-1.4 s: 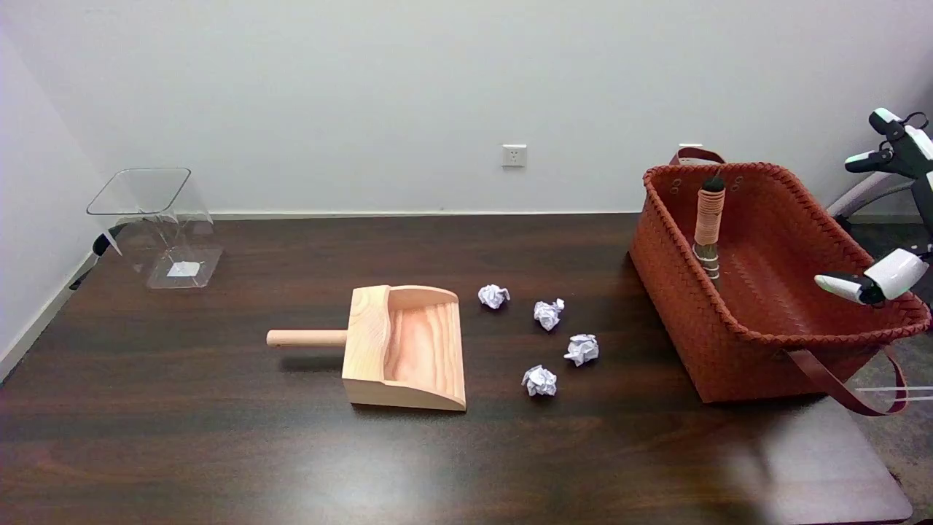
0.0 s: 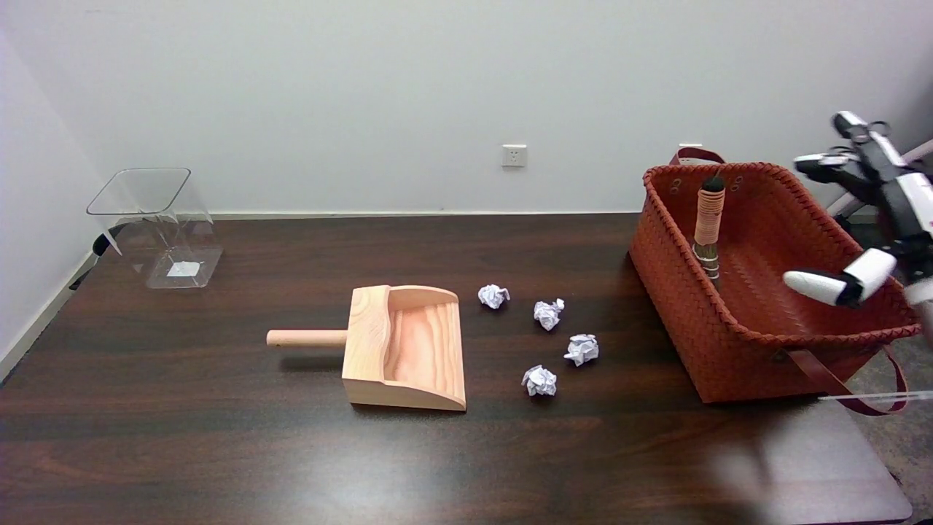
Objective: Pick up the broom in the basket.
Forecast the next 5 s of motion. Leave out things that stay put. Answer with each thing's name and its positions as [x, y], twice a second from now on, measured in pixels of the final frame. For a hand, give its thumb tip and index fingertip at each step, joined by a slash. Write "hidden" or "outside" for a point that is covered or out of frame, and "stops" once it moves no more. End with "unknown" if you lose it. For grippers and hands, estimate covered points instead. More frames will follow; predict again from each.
white and black five-fingered robot hand: [786, 277]/[840, 118] [746, 258]/[781, 107] [711, 248]/[731, 107] [685, 252]/[694, 122] [665, 245]/[678, 127] [650, 220]/[657, 137] [657, 197]/[663, 174] [664, 189]/[668, 187] [670, 188]/[675, 189] [671, 191]/[679, 190] [678, 205]/[690, 191]

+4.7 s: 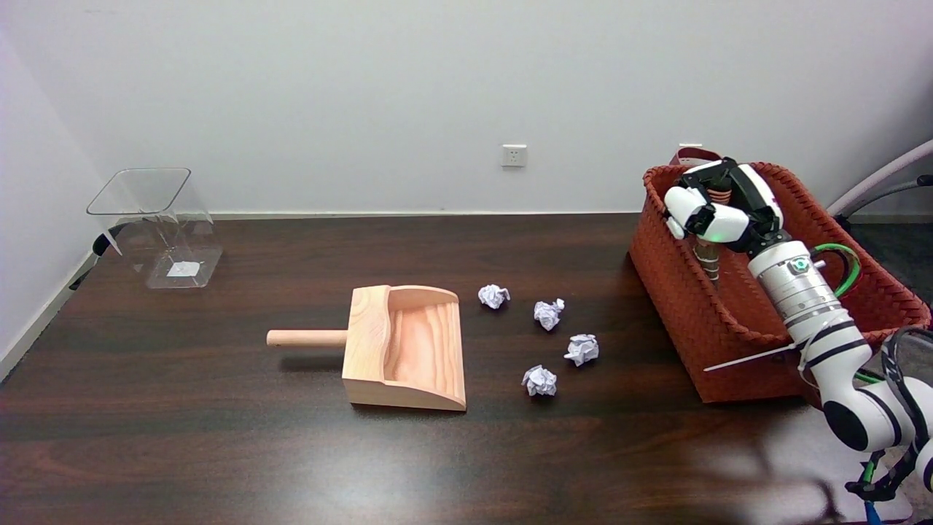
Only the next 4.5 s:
small straw broom: [707, 267] [710, 265] [714, 255] [719, 245] [730, 202] [742, 160] [753, 125] [763, 101] [774, 78] [774, 104]
white and black five-fingered robot hand: [671, 193]/[679, 191] [682, 213]/[697, 191] [680, 191]/[704, 178] [678, 169]/[711, 165] [695, 109]/[732, 104] [713, 49]/[752, 43] [723, 13]/[764, 6] outside outside outside

